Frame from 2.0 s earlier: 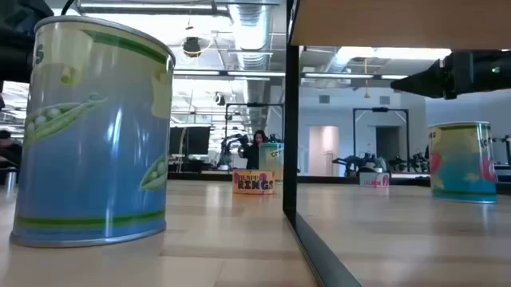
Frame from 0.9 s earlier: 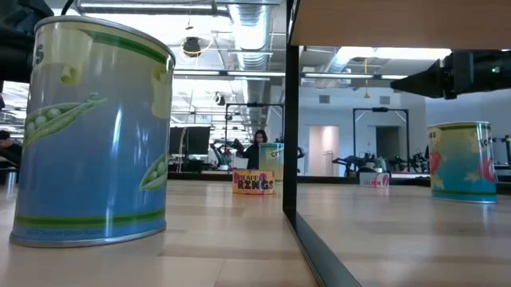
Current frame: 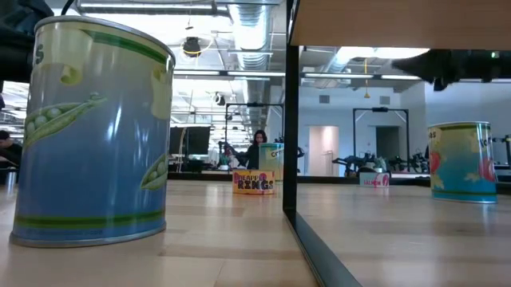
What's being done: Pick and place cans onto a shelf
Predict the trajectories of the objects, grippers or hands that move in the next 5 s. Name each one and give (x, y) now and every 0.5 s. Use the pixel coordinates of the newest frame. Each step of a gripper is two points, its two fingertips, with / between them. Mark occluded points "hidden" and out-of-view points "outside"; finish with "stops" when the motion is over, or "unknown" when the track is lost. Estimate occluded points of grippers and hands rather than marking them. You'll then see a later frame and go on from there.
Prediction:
right gripper: (390, 64)/(391, 65) (389, 41)/(390, 42) (357, 65)/(358, 66) (305, 90)/(306, 92) (280, 107)/(281, 109) (280, 128)/(283, 129) (275, 73)/(276, 74) (307, 84)/(309, 85) (378, 105)/(384, 105) (435, 123)/(443, 123) (438, 134)/(444, 134)

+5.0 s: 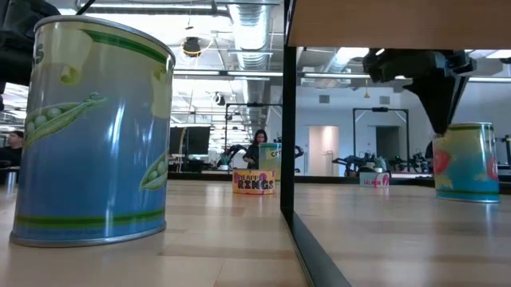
teal can with red fruit label: (465, 162) (464, 88) (428, 39) hidden hidden hidden hidden hidden hidden hidden hidden
right gripper: (438, 134)/(444, 134) (442, 57)/(448, 57) outside outside outside outside outside outside outside outside outside

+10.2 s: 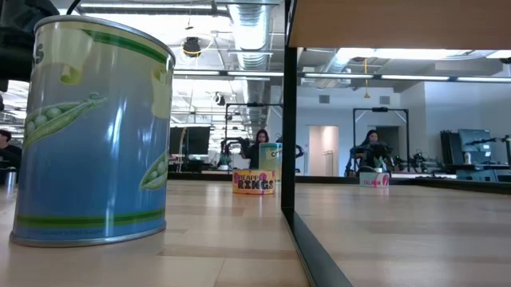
left gripper: (133, 84)/(133, 84) (133, 84)/(133, 84) (133, 84)/(133, 84) (133, 84)/(133, 84) (133, 84)/(133, 84) (133, 84)/(133, 84) (133, 84)/(133, 84) (133, 84)/(133, 84) (133, 84)/(133, 84) (145, 93)/(145, 93) (181, 108)/(182, 107)
right gripper: outside outside outside outside outside outside outside outside outside (335, 60)/(336, 62) (336, 99)/(337, 102)

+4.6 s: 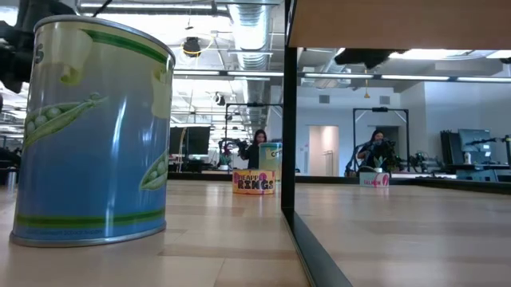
left gripper: (148, 96)/(148, 96) (189, 112)/(190, 110) (198, 124)/(199, 122) (204, 130)/(205, 128) (207, 124)/(208, 123) (208, 120)/(209, 118) (202, 118)/(203, 116) (195, 117)/(198, 114) (213, 124)/(216, 121) (236, 135)/(240, 130) (259, 145)/(263, 140)
right gripper: (335, 60)/(336, 62) (336, 109)/(338, 112) (349, 143)/(351, 145) (353, 155)/(356, 156) (344, 133)/(346, 135) (335, 114)/(337, 116) (330, 107)/(332, 109) (325, 100)/(327, 103) (328, 96)/(329, 98) (332, 92)/(334, 95) (337, 88)/(338, 91)

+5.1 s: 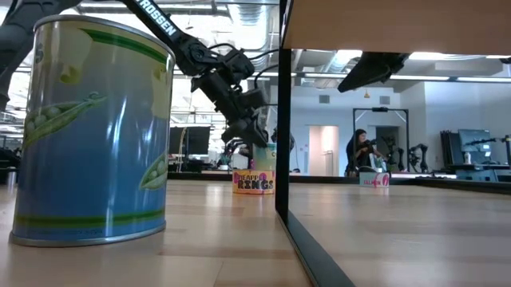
right gripper: (338, 88)/(339, 90) (342, 75)/(343, 77) (346, 61)/(347, 63) (349, 53)/(351, 55) (351, 53)/(352, 55) (352, 51)/(354, 53) (354, 49)/(355, 51) (354, 45)/(356, 46) (354, 38)/(356, 40) stops

